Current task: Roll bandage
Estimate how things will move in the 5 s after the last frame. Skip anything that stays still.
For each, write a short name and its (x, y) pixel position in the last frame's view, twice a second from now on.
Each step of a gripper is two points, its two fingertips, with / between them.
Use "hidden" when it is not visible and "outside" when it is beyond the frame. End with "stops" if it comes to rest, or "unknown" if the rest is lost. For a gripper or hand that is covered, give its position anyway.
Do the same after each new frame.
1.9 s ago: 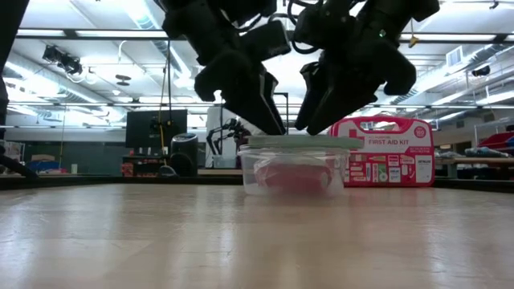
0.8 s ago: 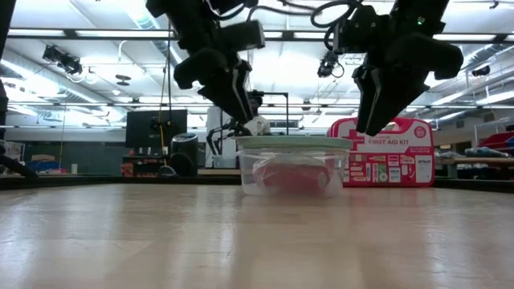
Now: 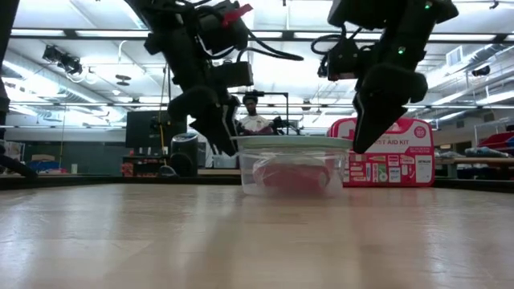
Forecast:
pale green container lid: (292, 143) (294, 144) (295, 144) (295, 144) (298, 143) (302, 144) (304, 144) (304, 144) (304, 144) (292, 143) (290, 145)
robot's left gripper: (237, 152)/(232, 156) (243, 155)/(237, 156) (233, 160)/(228, 162) (242, 154)/(240, 155) (243, 154)/(239, 155) (241, 156)/(237, 156) (238, 157)/(234, 158) (231, 161)/(226, 161) (237, 157)/(233, 159) (242, 154)/(239, 155) (222, 162)/(218, 167)
robot's right gripper: (357, 152)/(355, 150) (356, 154)/(352, 151) (396, 154)/(384, 157) (354, 140)/(342, 145) (327, 175)/(318, 165) (320, 162)/(312, 151) (318, 135)/(311, 130) (386, 138)/(380, 129) (362, 157)/(361, 151) (346, 154)/(346, 149) (362, 158)/(360, 152)

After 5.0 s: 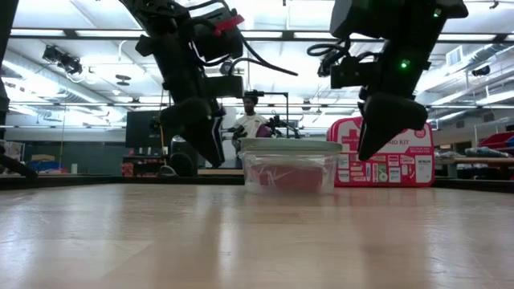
pale green container lid: (290, 145) (290, 145) (295, 144) (303, 144) (306, 147) (308, 148) (304, 149) (295, 148) (295, 148) (293, 148) (289, 147)
clear plastic container: (289, 172) (289, 172) (293, 172) (299, 172) (299, 172) (300, 172) (296, 172) (287, 172) (286, 172) (284, 172) (282, 172)
wrapped pink bandage roll: (287, 177) (287, 177) (291, 176) (297, 176) (297, 176) (298, 176) (294, 175) (287, 175) (286, 175) (284, 176) (282, 176)
robot's left gripper: (222, 162)/(218, 167) (233, 150)/(231, 158) (244, 160)/(241, 164) (247, 161)/(242, 165) (250, 155)/(245, 160) (261, 147)/(253, 156) (268, 150)/(259, 160) (278, 136)/(269, 146) (256, 139)/(248, 146) (252, 161)/(243, 169) (255, 169)/(244, 176)
robot's right gripper: (362, 158)/(360, 152) (347, 151)/(347, 146) (341, 150)/(342, 144) (348, 153)/(347, 145) (356, 130)/(356, 125) (333, 118)/(332, 114) (332, 118)/(332, 114) (332, 118)/(332, 114) stops

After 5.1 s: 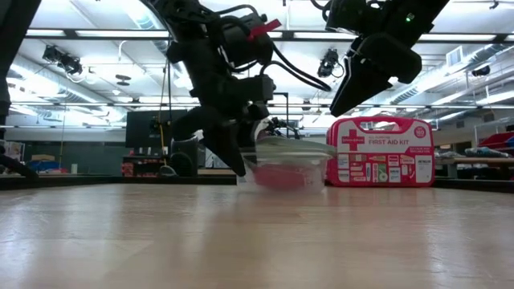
pale green container lid: (288, 147) (274, 142) (271, 142) (271, 142) (271, 142) (265, 141) (263, 141) stops
clear plastic container: (281, 172) (272, 171) (272, 171) (271, 171) (271, 171) (262, 171) (259, 171) (259, 171) (259, 171) (259, 171) (254, 170)
wrapped pink bandage roll: (282, 177) (274, 177) (274, 177) (274, 177) (274, 177) (265, 177) (263, 177) (263, 177) (263, 177) (263, 177) (259, 177)
robot's left gripper: (254, 170)/(243, 176) (249, 166)/(234, 171) (238, 137)/(224, 137) (224, 136)/(209, 136) (234, 144)/(217, 146) (227, 177)/(211, 183) (230, 156)/(214, 160) (207, 137)/(190, 137) (199, 133)/(184, 137) (215, 133)/(198, 135) (220, 191)/(201, 200)
robot's right gripper: (333, 114)/(332, 110) (333, 113)/(332, 110) (334, 113)/(333, 109) (334, 112)/(333, 109) (334, 112)/(332, 109) (333, 112)/(332, 108) (332, 111)/(331, 108) (332, 111)/(331, 108) (346, 138)/(345, 133) (343, 139)/(342, 134) (340, 136)/(339, 132)

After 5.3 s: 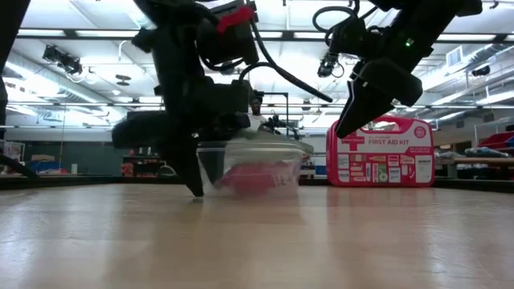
robot's left gripper: (218, 189)/(200, 197) (218, 153)/(200, 156) (198, 132)/(180, 133) (172, 154)/(158, 160) (180, 153)/(171, 160) (192, 136)/(187, 143) (196, 138)/(192, 148) (195, 142)/(190, 153) (208, 144)/(200, 163) (224, 147)/(214, 168) (227, 144)/(220, 162)
robot's right gripper: (338, 135)/(337, 131) (338, 135)/(337, 131) (347, 157)/(347, 151) (340, 161)/(339, 153) (337, 160)/(337, 152) (336, 159)/(336, 152) (338, 170)/(336, 160) (331, 162)/(327, 150) (332, 165)/(326, 150) (324, 159)/(320, 144) (323, 159)/(319, 145)

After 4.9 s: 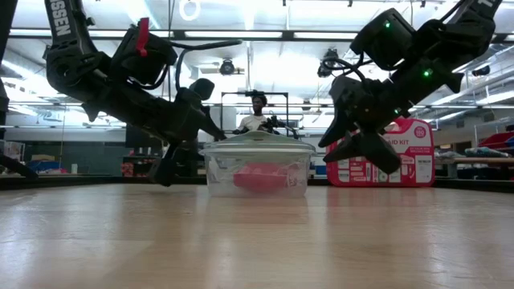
pale green container lid: (259, 142) (260, 142) (262, 137) (265, 126) (264, 124) (261, 135) (260, 136) stops
robot's left gripper: (228, 143)/(219, 163) (224, 148)/(221, 156) (222, 140)/(220, 145) (220, 124)/(218, 129) (213, 133)/(211, 139) (212, 140)/(210, 145) (213, 140)/(210, 146) (213, 134)/(209, 147) (203, 127)/(200, 143) (200, 133)/(200, 148) (183, 150)/(187, 156)
robot's right gripper: (323, 158)/(319, 145) (319, 154)/(316, 142) (318, 153)/(315, 141) (321, 150)/(319, 137) (317, 129)/(316, 116) (312, 123)/(309, 111) (300, 127)/(298, 118) (300, 132)/(298, 125) (300, 133)/(299, 125) (298, 128)/(299, 122) (296, 127)/(298, 123)

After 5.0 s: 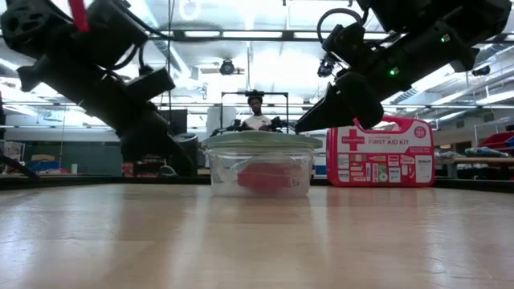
robot's left gripper: (183, 150)/(187, 156) (170, 182)/(175, 182) (189, 158)/(187, 156) (218, 115)/(216, 112) (220, 118)/(223, 117) (218, 122)/(219, 121) (225, 108)/(219, 114) (255, 124)/(248, 137) (265, 131)/(258, 146) (259, 125)/(254, 138) (251, 119)/(249, 126)
robot's right gripper: (296, 127)/(298, 123) (289, 122)/(291, 119) (291, 112)/(296, 114) (296, 119)/(297, 125) (283, 120)/(285, 131) (270, 125)/(272, 139) (272, 132)/(274, 144) (269, 133)/(272, 144) (267, 132)/(270, 144) (270, 129)/(272, 142) (279, 115)/(281, 128)

